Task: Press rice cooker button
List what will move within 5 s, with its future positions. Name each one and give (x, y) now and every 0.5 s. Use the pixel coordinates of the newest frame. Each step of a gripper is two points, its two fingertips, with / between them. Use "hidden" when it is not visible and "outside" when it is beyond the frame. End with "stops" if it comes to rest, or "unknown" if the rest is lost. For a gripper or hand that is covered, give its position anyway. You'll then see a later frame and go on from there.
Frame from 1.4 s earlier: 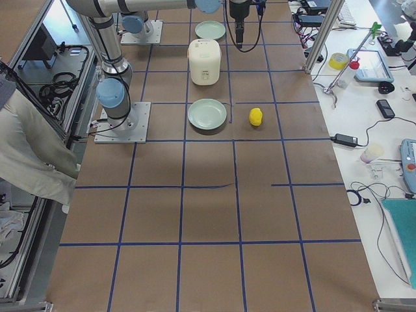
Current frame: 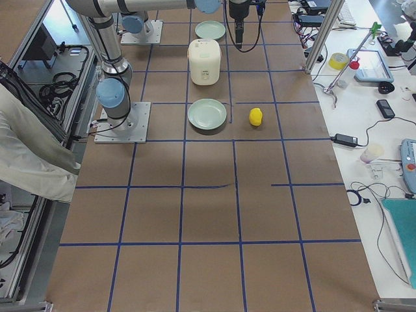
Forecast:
white rice cooker lid: (204, 49) (204, 49) (204, 49) (204, 49) (204, 49) (204, 49) (204, 49) (204, 49) (204, 49) (204, 41) (204, 32)
black robot gripper: (239, 47)/(240, 47) (238, 47)/(240, 47) (238, 47)/(240, 47) (235, 48)/(237, 48) (225, 49)/(227, 49) (214, 48)/(215, 48) (206, 52)/(208, 52) (205, 54)/(207, 54) (205, 56)/(207, 56) (214, 54)/(216, 54) (225, 52)/(227, 52)

